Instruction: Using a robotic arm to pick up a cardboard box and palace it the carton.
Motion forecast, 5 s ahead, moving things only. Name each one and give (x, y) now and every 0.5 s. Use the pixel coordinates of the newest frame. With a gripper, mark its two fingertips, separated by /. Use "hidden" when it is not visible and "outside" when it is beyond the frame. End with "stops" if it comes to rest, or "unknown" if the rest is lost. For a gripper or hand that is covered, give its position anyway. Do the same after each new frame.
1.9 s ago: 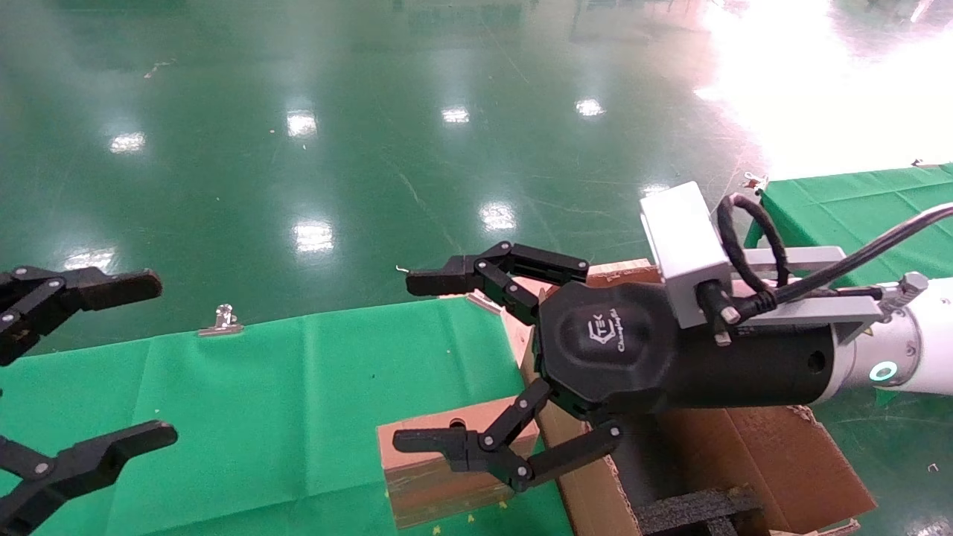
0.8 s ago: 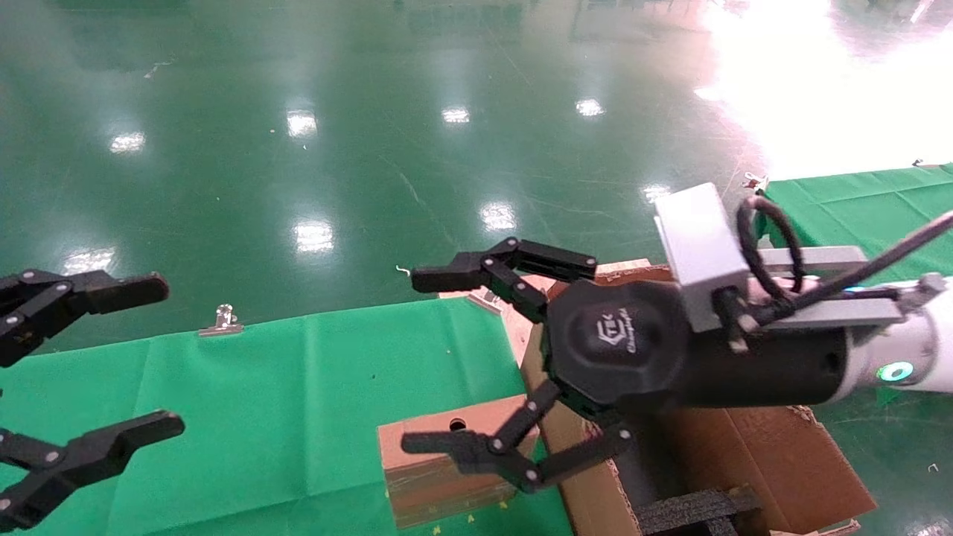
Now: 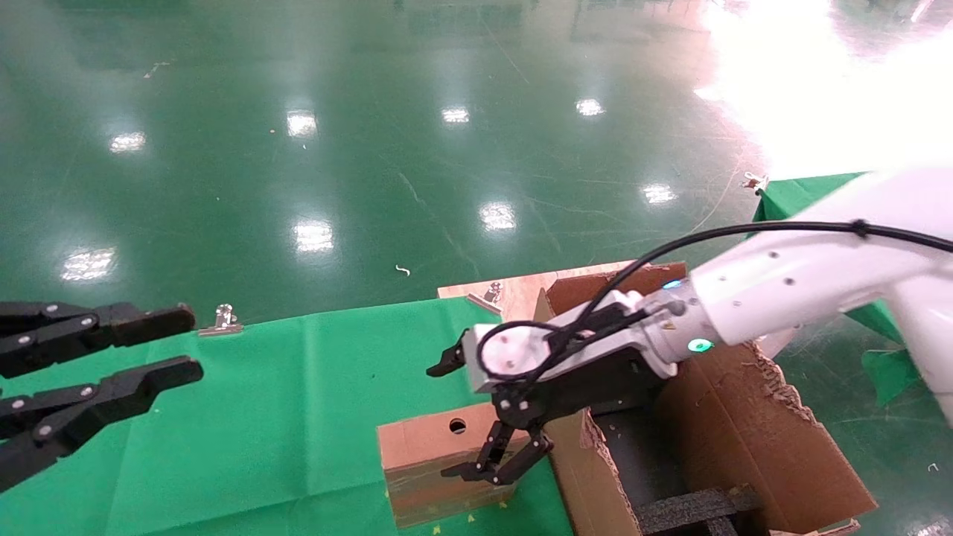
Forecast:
small cardboard box: (454, 460) (454, 460) (454, 460) (454, 460) (456, 430) (460, 355) (464, 280) (520, 243) (656, 263) (717, 286) (725, 314)
robot's left gripper: (80, 390)/(73, 338) (83, 368)/(81, 356) (82, 365)/(81, 358) (82, 378)/(78, 346) (72, 410)/(62, 324) (54, 440)/(41, 309) (48, 448)/(35, 306) stops
robot's right gripper: (451, 473)/(435, 395) (471, 476)/(446, 407) (484, 469)/(456, 404) (481, 465)/(456, 409) (472, 458)/(457, 423) (462, 409)/(454, 388) (472, 270)/(467, 249) (535, 219)/(532, 198) (687, 235)/(688, 216) (747, 289)/(747, 270) (738, 284)/(741, 268)

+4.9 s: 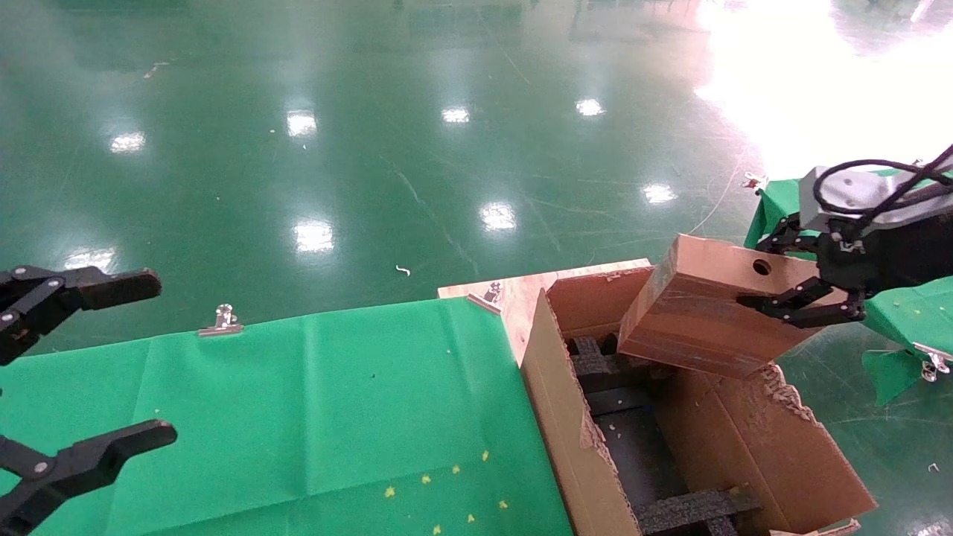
small cardboard box: (725, 307) (724, 345) (750, 364) (758, 356) (747, 369) (736, 385) (725, 398) (719, 412) (718, 421) (715, 427) (708, 425)
robot's right gripper: (739, 286)/(741, 269) (739, 314)/(748, 303) (757, 345)/(771, 338) (760, 342)/(774, 335) (750, 351)/(764, 345) (739, 362)/(754, 357) (727, 380)/(741, 375) (722, 401)/(736, 396) (719, 418)/(730, 413) (714, 428)/(723, 424) (714, 429)/(726, 424)

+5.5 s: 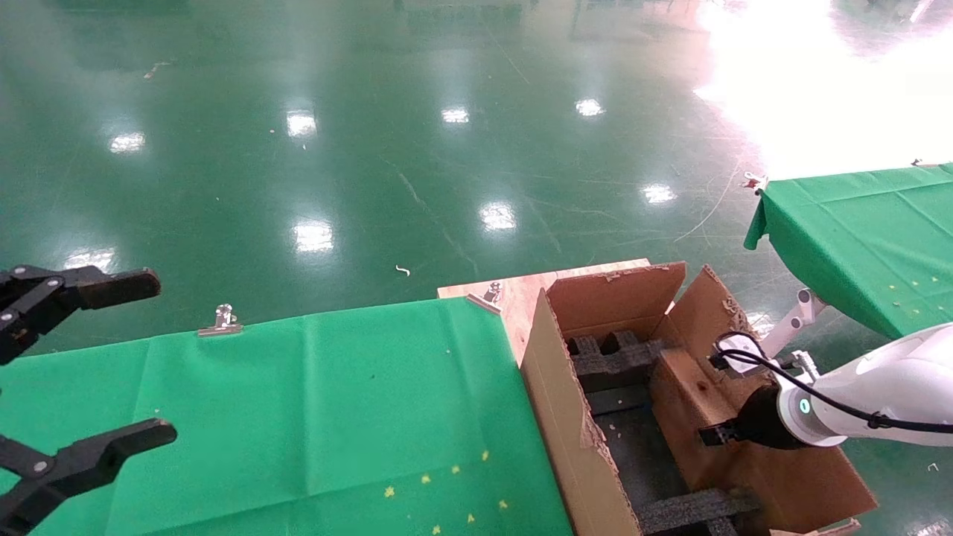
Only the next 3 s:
small cardboard box: (698, 420) (683, 433) stops
robot's right gripper: (712, 423)/(738, 413) (665, 348)/(709, 337) (582, 280)/(629, 272) (559, 286)/(605, 275) (500, 321)/(540, 293) (444, 361)/(474, 309) (405, 399)/(423, 314)

